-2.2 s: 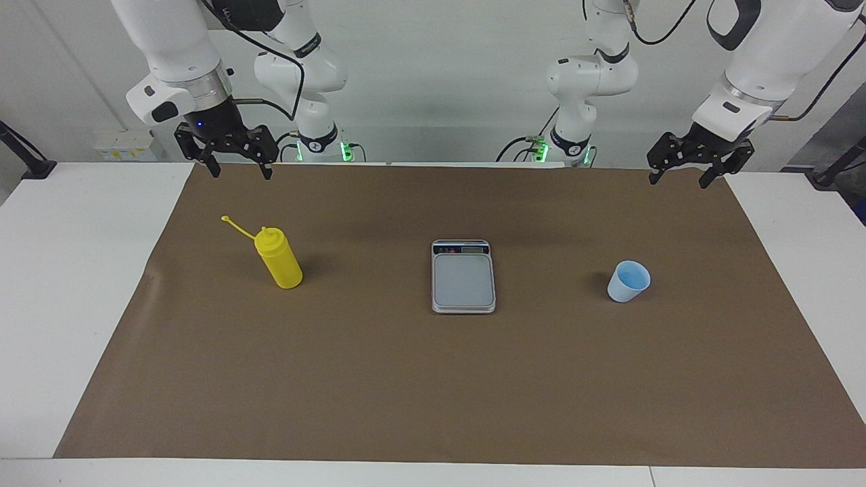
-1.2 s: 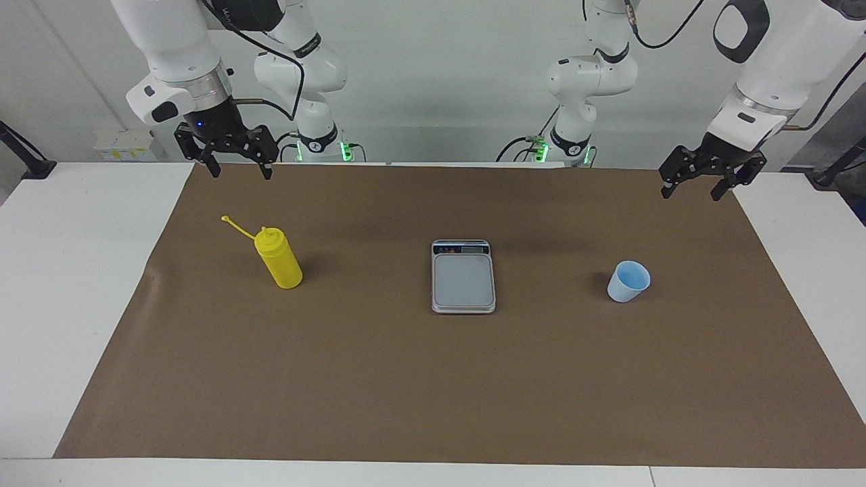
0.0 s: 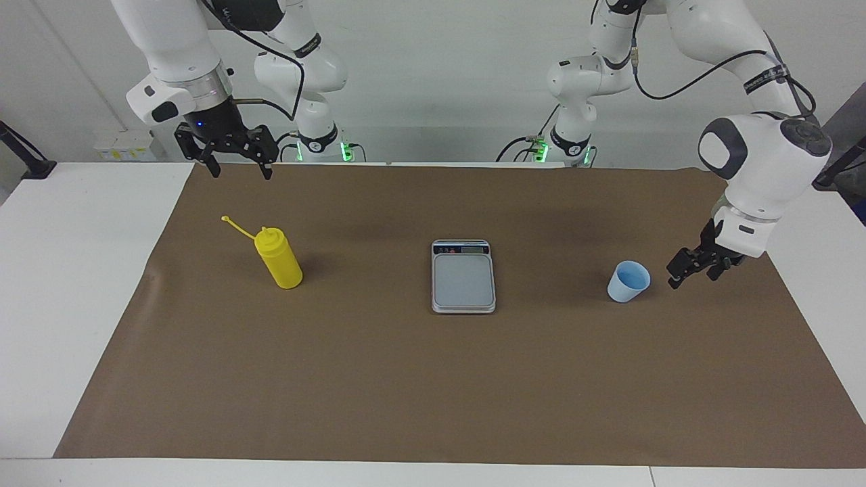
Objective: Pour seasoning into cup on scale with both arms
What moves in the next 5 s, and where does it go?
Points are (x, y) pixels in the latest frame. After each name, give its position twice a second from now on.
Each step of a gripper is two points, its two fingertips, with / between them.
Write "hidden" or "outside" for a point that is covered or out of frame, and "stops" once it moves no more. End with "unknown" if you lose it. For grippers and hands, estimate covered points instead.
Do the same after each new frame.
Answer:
light blue cup: (628, 281) (628, 281) (628, 281) (628, 281) (630, 284) (645, 280) (619, 273) (565, 265) (522, 263) (482, 266) (465, 268)
robot's left gripper: (676, 285)/(712, 276) (656, 286)/(687, 274) (647, 280)/(677, 269) (637, 285)/(667, 274) (640, 284)/(652, 280) (658, 278)/(660, 277) (653, 272)/(654, 272) (577, 265)/(578, 265) (537, 263)/(539, 263) (488, 268)/(489, 268) (480, 268)/(481, 268)

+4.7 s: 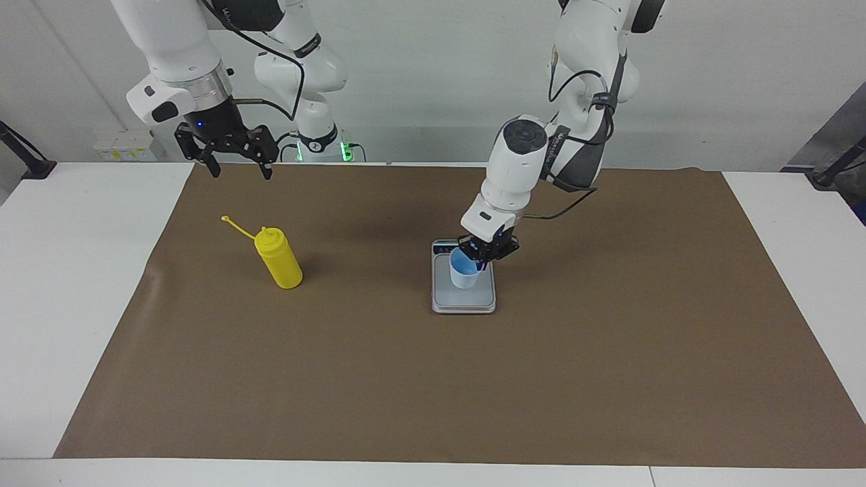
robot's left gripper: (480, 268)/(481, 268) (480, 268)/(481, 268) (480, 269)/(481, 269) (472, 270)/(495, 269) (524, 264)/(563, 260) (592, 253)/(634, 251) (643, 229)/(687, 230) (656, 190)/(703, 192) (658, 181)/(706, 185) stops
robot's right gripper: (218, 174)/(266, 176) (218, 173)/(266, 176) (218, 173)/(266, 176) (218, 173)/(266, 176) (219, 175)/(267, 175) (213, 194)/(262, 190) (197, 214)/(243, 201) (194, 229)/(235, 210) (198, 236)/(234, 213) (221, 248)/(252, 223) (255, 263)/(282, 236)

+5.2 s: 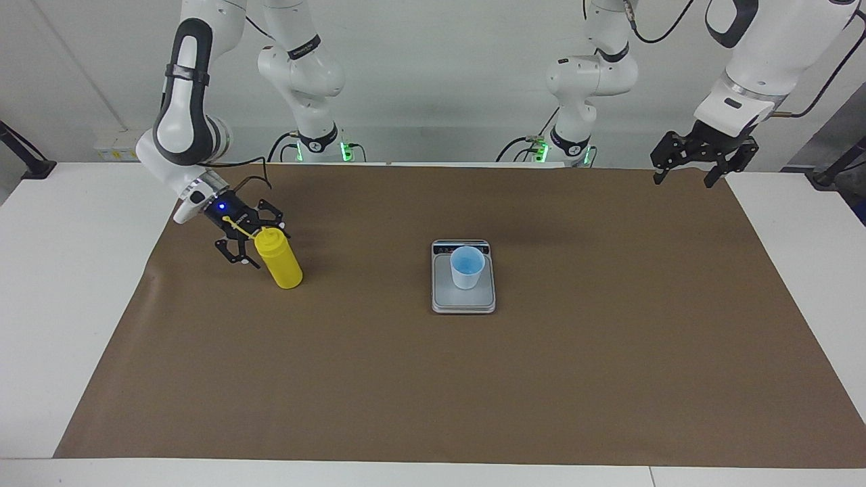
yellow squeeze bottle: (277, 257) (280, 260) (281, 260) (268, 265) (255, 264) (275, 263) (305, 270) (341, 276) (374, 288) (410, 286) (416, 282)
robot's right gripper: (262, 268)/(289, 240) (274, 276)/(302, 249) (281, 279)/(301, 260) (269, 284)/(289, 266) (258, 283)/(275, 268) (276, 282)/(292, 266) (301, 286)/(320, 274) (330, 293)/(347, 280) (367, 306)/(377, 292) (409, 304)/(407, 292) (416, 299)/(409, 290)

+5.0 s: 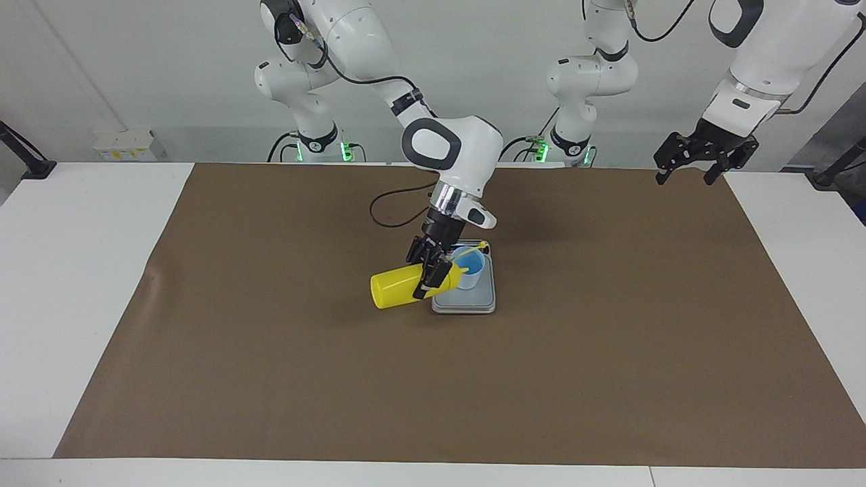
yellow squeeze bottle: (415, 283) (417, 278) (411, 277) (411, 277) (413, 275) (404, 262) (378, 251) (354, 249) (318, 251) (281, 253) (264, 259)
robot's right gripper: (417, 299)/(410, 289) (422, 294)/(411, 285) (415, 293)/(403, 284) (415, 293)/(403, 284) (415, 291)/(404, 283) (405, 278)/(398, 270) (374, 267)/(375, 257) (353, 266)/(362, 252) (312, 273)/(327, 256) (282, 270)/(298, 253) (267, 277)/(283, 262)

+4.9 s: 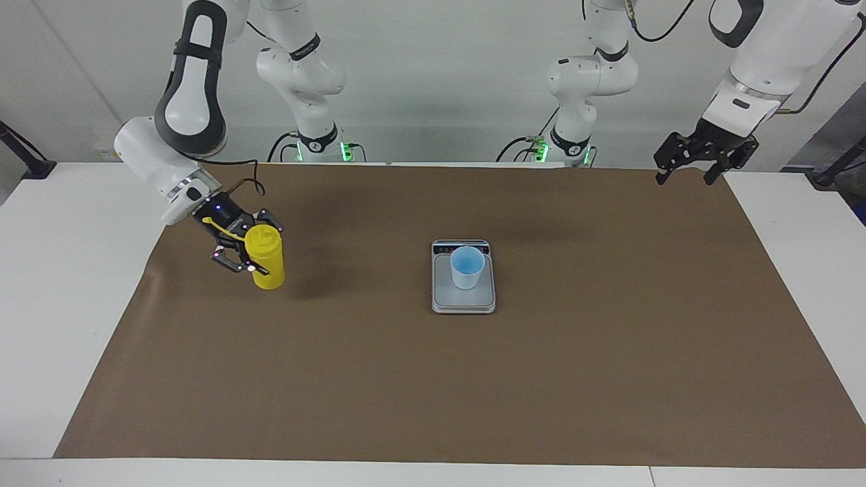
yellow squeeze bottle: (265, 256) (261, 272) (263, 278) stops
robot's right gripper: (269, 275)/(284, 259) (264, 290)/(280, 276) (268, 296)/(284, 282) (256, 303)/(286, 278) (254, 300)/(284, 273) (238, 284)/(263, 257) (198, 273)/(225, 247) (208, 254)/(237, 227) (227, 239)/(265, 212) (246, 209)/(293, 189) (241, 200)/(294, 187)

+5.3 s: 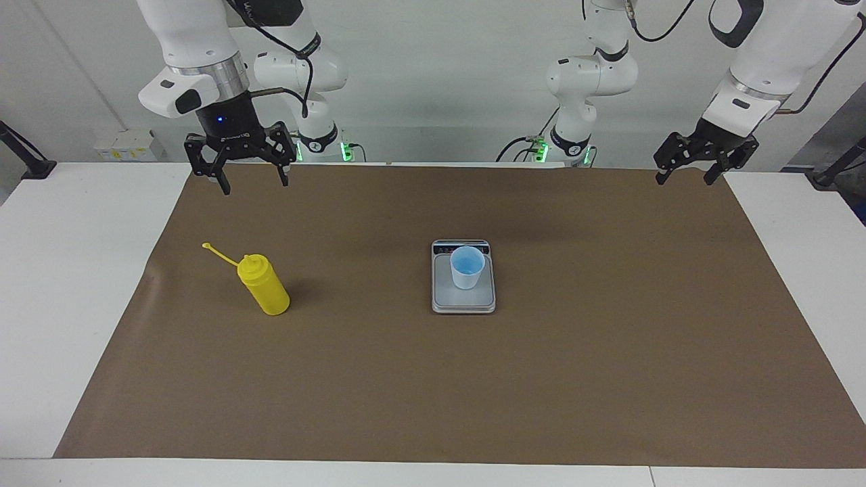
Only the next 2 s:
robot's right gripper: (230, 192)/(284, 184) (227, 193)/(279, 188) (232, 190)/(280, 189) (218, 186)/(264, 188) (214, 180)/(262, 182)

